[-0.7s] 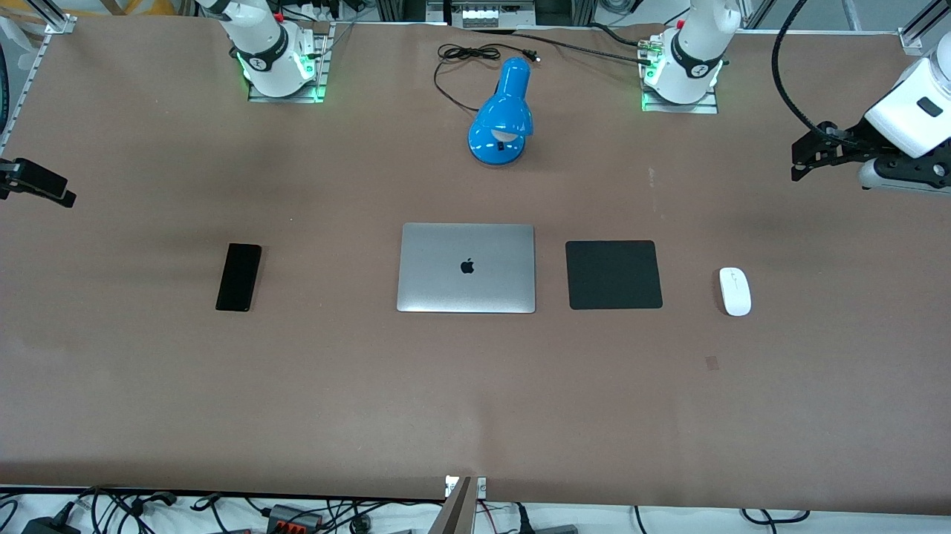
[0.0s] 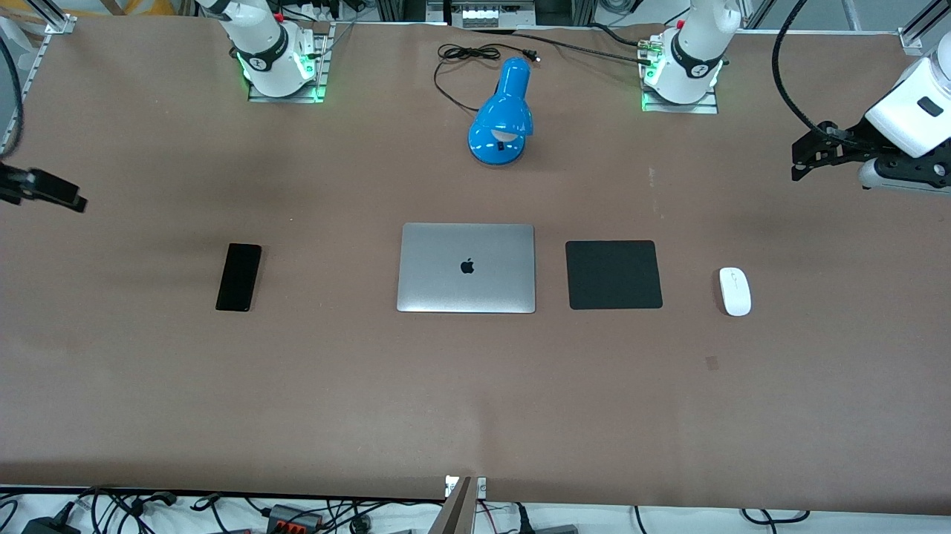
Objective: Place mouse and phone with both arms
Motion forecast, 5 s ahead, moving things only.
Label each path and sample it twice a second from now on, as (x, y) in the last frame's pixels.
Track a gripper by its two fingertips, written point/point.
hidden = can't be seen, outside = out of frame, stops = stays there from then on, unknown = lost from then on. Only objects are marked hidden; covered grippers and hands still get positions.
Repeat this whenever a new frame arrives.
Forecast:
black phone: (239, 277) (239, 277) (239, 277) (239, 277) (239, 277) (239, 277) (258, 284) (303, 288) (332, 282) (344, 283) (355, 282)
white computer mouse: (734, 291) (734, 291) (734, 291) (734, 291) (734, 291) (734, 291) (736, 291) (725, 286) (670, 274) (617, 271) (612, 271)
robot's left gripper: (795, 176)/(859, 184) (788, 164)/(848, 171) (784, 193)/(837, 196) (750, 269)/(795, 271) (730, 295)/(770, 295) (715, 294)/(753, 295) (719, 297)/(744, 297) (728, 290)/(754, 292) (645, 274)/(671, 276) (602, 275)/(627, 276) (599, 276)/(622, 277)
robot's right gripper: (27, 202)/(84, 208) (131, 262)/(177, 265) (201, 278)/(240, 285) (224, 277)/(261, 283) (226, 272)/(262, 278) (225, 270)/(260, 275) (230, 273)/(260, 277) (299, 284)/(330, 280) (315, 279)/(345, 277) (329, 279)/(360, 279) (331, 281)/(369, 284)

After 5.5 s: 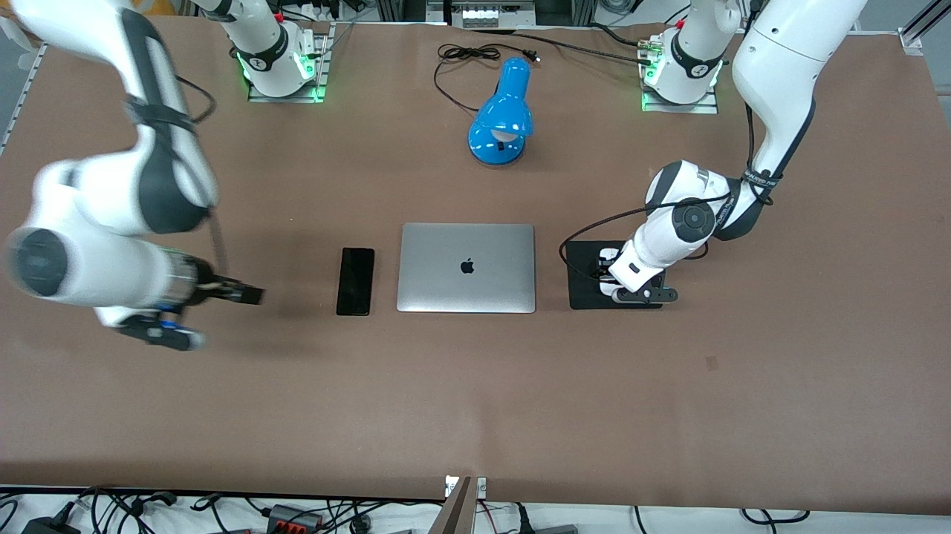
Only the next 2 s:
robot's left gripper: (597, 276)/(626, 277) (607, 283)/(646, 283) (673, 262)/(725, 265) (744, 211)/(804, 217) (810, 173)/(871, 180)
robot's right gripper: (215, 281)/(259, 294) (97, 245)/(145, 255) (7, 207)/(58, 221) outside/(46, 210) (3, 192)/(63, 197)

